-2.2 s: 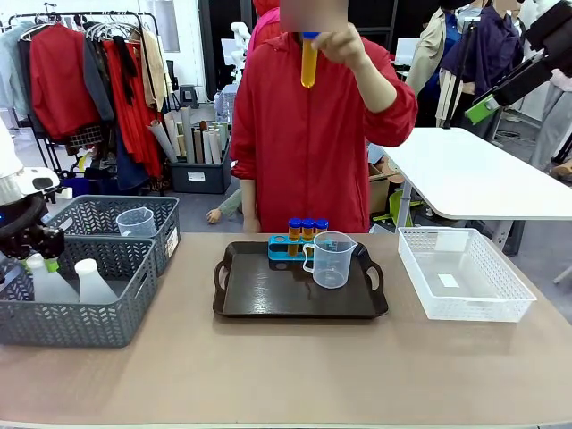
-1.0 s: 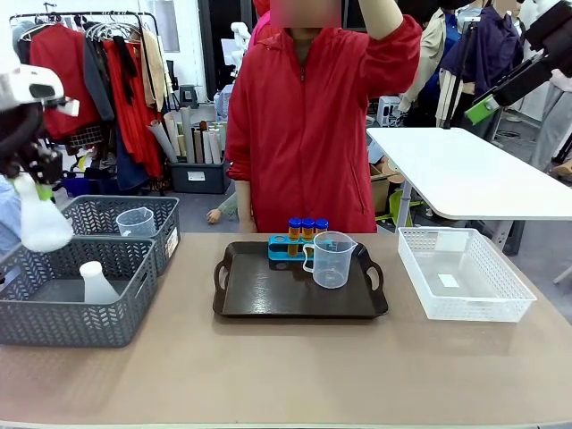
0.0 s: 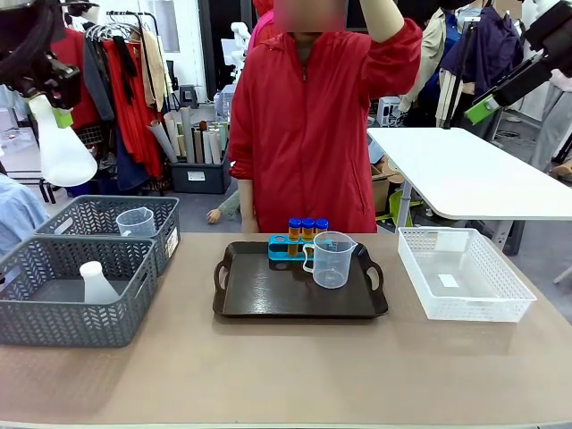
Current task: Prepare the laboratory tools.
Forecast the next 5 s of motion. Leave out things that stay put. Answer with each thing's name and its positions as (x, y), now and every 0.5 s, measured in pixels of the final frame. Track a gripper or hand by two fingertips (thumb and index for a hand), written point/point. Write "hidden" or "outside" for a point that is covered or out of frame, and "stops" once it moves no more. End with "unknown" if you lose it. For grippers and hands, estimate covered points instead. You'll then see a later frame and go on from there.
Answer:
white conical flask: (64, 145) (67, 145) (128, 154) (169, 160) (175, 161) (177, 161) (207, 173) (236, 190) (254, 209) (258, 236) (258, 243)
blue-capped test tube of orange liquid: hidden (298, 14) (281, 124) (275, 205) (280, 230) (279, 236) stops
hand on the left: (257, 237)/(252, 248) (257, 237)/(252, 248) (257, 236)/(252, 247) (257, 235)/(252, 247) (254, 235)/(249, 247) (246, 237)/(242, 248) (241, 240)/(236, 251) (239, 241)/(234, 252) outside outside outside
hand on the right: outside (306, 2)/(302, 0) (286, 110)/(282, 108) (278, 189)/(273, 189) (298, 207)/(291, 209) (336, 198)/(326, 199) (348, 222)/(352, 230) (347, 230)/(353, 241) outside outside outside
robot's left gripper: (65, 124)/(46, 117) (69, 124)/(49, 116) (135, 123)/(120, 114) (179, 149)/(167, 141) (177, 141)/(165, 134) (179, 144)/(167, 137) (214, 158)/(204, 150) (244, 177)/(237, 169) (262, 198)/(256, 190) (263, 226)/(259, 219) (264, 231)/(260, 224)

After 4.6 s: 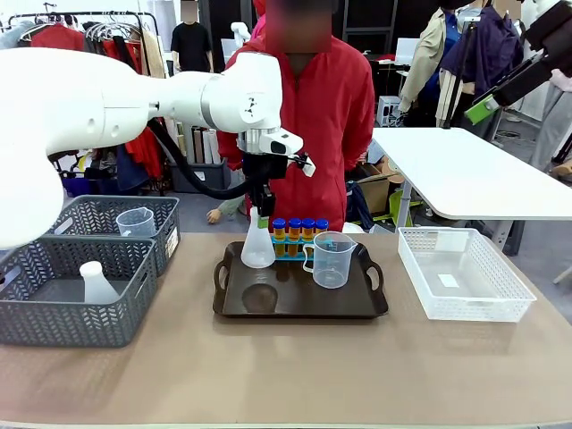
white conical flask: (258, 241) (258, 243) (267, 255) (268, 261) stops
robot's left gripper: (264, 229)/(260, 222) (264, 232)/(260, 225) (273, 246)/(269, 238) (273, 251)/(269, 243) (276, 250)/(270, 238) (278, 243)/(268, 226) (278, 244)/(269, 226) (278, 244)/(269, 226) (277, 228)/(267, 210) (248, 206)/(235, 188) (219, 179)/(211, 161)

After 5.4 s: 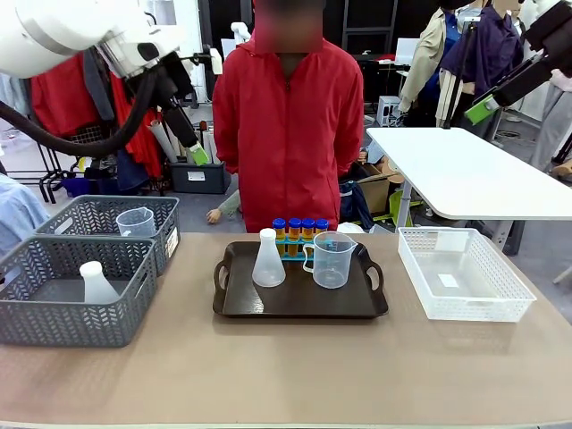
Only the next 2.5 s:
robot's left gripper: (202, 162)/(197, 148) (204, 164)/(199, 150) (205, 143)/(203, 128) (196, 128)/(197, 113) stops

